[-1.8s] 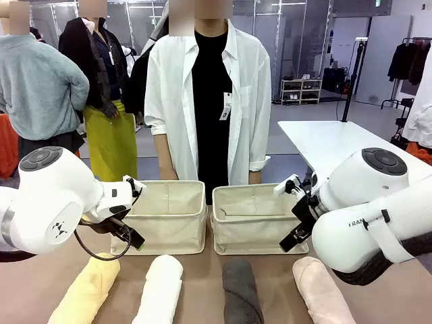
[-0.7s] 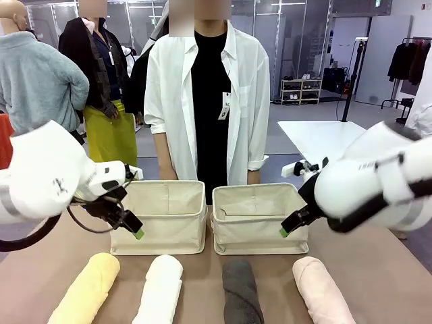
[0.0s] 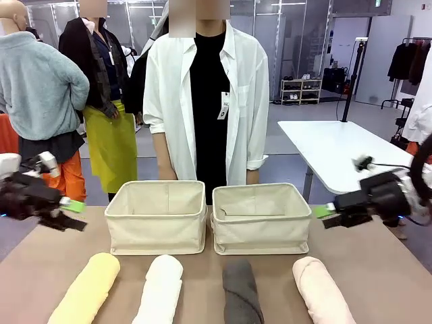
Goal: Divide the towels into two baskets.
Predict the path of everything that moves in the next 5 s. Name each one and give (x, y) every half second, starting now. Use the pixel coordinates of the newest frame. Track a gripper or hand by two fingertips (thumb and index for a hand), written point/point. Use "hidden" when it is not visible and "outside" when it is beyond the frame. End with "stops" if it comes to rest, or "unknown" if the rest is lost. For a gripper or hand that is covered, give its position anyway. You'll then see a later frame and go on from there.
hand on the left: (177, 192)/(172, 202) (177, 192)/(172, 201) (175, 182)/(170, 190) (173, 171)/(168, 179) (172, 168)/(166, 177) (171, 172)/(162, 186) (169, 170)/(160, 184) (166, 168)/(157, 183) (162, 168)/(155, 183) stops
hand on the right: (246, 197)/(250, 207) (247, 197)/(251, 207) (254, 198)/(258, 207) (262, 199)/(266, 208) (268, 198)/(272, 208) (271, 197)/(275, 207) (268, 199)/(273, 208) (260, 199)/(264, 208) (253, 198)/(257, 208) stops
robot's left gripper: (87, 213)/(89, 227) (13, 212)/(23, 234) outside outside outside outside outside (22, 219)/(18, 234) (67, 246)/(49, 247) (84, 263)/(61, 260) (100, 277)/(75, 276)
robot's right gripper: (321, 224)/(313, 213) (388, 244)/(387, 222) outside stops

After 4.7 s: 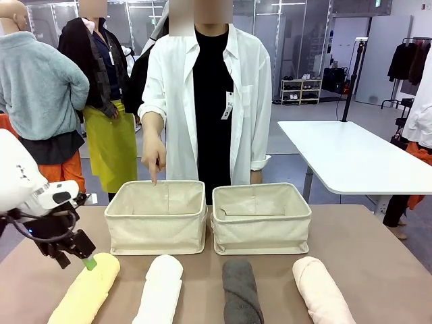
rolled yellow towel: (84, 295) (84, 295) (84, 294) (84, 294) (58, 273) (75, 243) (93, 212) (110, 182) (141, 187) (151, 201) (155, 211)
robot's left gripper: (91, 269)/(67, 266) (102, 283)/(76, 281) (102, 296)/(86, 294) (97, 292)/(90, 291) (80, 267)/(74, 261) (68, 262)/(67, 252) (71, 233)/(72, 221) (123, 187)/(127, 176) (158, 188)/(163, 179) (161, 208)/(168, 195) (155, 209)/(164, 193)

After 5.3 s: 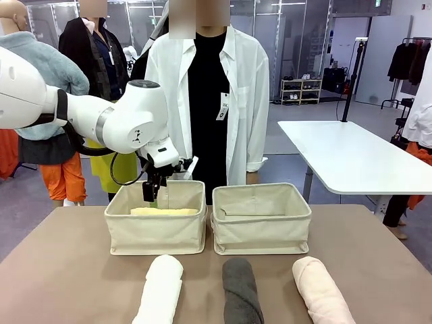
hand on the left: outside outside outside (171, 190)/(166, 200) (170, 190)/(165, 200) (174, 190)/(169, 200) (179, 189)/(173, 199) (181, 187)/(175, 197) (178, 186)/(172, 196) (173, 186)/(167, 196) (164, 187)/(159, 197)
hand on the right: (246, 198)/(250, 207) (248, 196)/(252, 206) (246, 196)/(250, 205) (244, 197)/(248, 207) (245, 197)/(249, 207) (243, 190)/(247, 200) (243, 175)/(244, 183) (254, 162)/(263, 174) (255, 170)/(265, 189) (252, 173)/(261, 195) (248, 174)/(258, 196)
robot's left gripper: (155, 205)/(164, 185) (157, 207)/(166, 188) (157, 207)/(166, 188) (141, 193)/(150, 177) (72, 195)/(89, 189) outside/(3, 242) outside stops
robot's right gripper: outside outside outside outside outside outside outside outside outside (397, 244)/(384, 228) (353, 253)/(331, 248)

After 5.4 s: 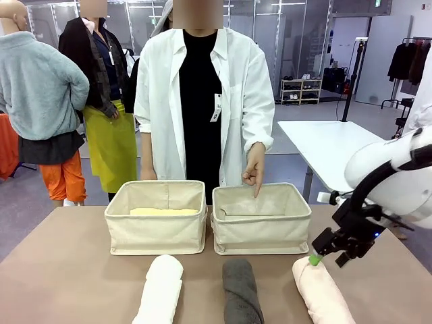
rolled pale pink towel: (323, 297) (323, 297) (321, 298) (327, 293) (322, 277) (305, 256) (293, 236) (284, 216) (275, 196) (263, 194) (254, 213)
robot's right gripper: (338, 266)/(313, 263) (326, 279)/(300, 278) (318, 283)/(299, 283) (315, 280)/(304, 281) (318, 240)/(310, 246) (273, 235)/(275, 247) (269, 238)/(273, 250) (269, 219)/(273, 230) (253, 191)/(257, 199) (242, 184)/(247, 193) (236, 190)/(244, 205)

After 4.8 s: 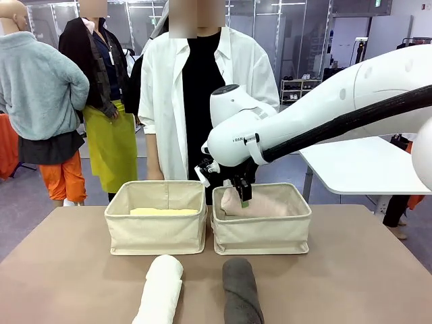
rolled pale pink towel: (256, 207) (250, 223) stops
hand on the left: (164, 188)/(159, 198) (165, 190)/(159, 200) (165, 190)/(160, 200) (166, 190)/(160, 200) (166, 190)/(161, 200) (167, 190)/(162, 200) (172, 190)/(166, 200) (180, 188)/(175, 198) (186, 186)/(180, 196) (186, 185)/(180, 195) (178, 186)/(172, 196)
hand on the right: outside (251, 193)/(256, 202) (251, 194)/(256, 204) (252, 196)/(256, 205) (251, 197)/(255, 206) (250, 198)/(254, 207) (253, 198)/(257, 207) (260, 196)/(264, 206) (261, 161)/(261, 169) (252, 171)/(263, 190) (249, 171)/(261, 191)
robot's right gripper: (237, 188)/(246, 204) (235, 184)/(245, 201) (235, 187)/(245, 204) (235, 187)/(245, 204) (247, 181)/(253, 198) (290, 197)/(290, 211) (360, 221)/(364, 224) outside outside outside outside

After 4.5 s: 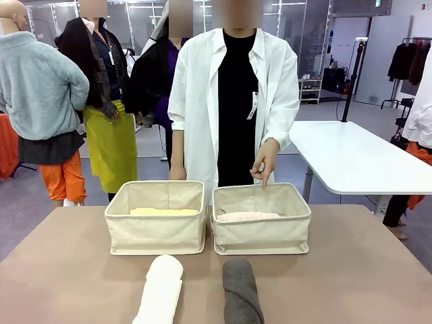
rolled dark gray towel: (242, 298) (242, 298) (242, 298) (242, 298) (242, 298) (242, 298) (242, 298) (243, 299) (254, 291) (280, 268) (308, 247)
hand on the left: (186, 185)/(180, 195) (178, 186)/(172, 196) (170, 187)/(164, 197) (161, 188)/(156, 198) stops
hand on the right: (252, 171)/(263, 190) (249, 171)/(261, 191) (246, 172)/(259, 192) (243, 173)/(257, 192) (241, 172)/(255, 192) (239, 171)/(254, 192) (240, 171)/(255, 192) (239, 171)/(254, 191) (238, 169)/(252, 187) (238, 168)/(249, 178) (238, 168)/(248, 173)
robot's right gripper: outside outside (376, 249)/(358, 233) (318, 268)/(287, 260) (288, 287)/(255, 281) (270, 291)/(236, 285) (258, 295)/(223, 288) (240, 307)/(230, 306) (238, 303)/(237, 303) (267, 279)/(252, 281) (302, 244)/(299, 255)

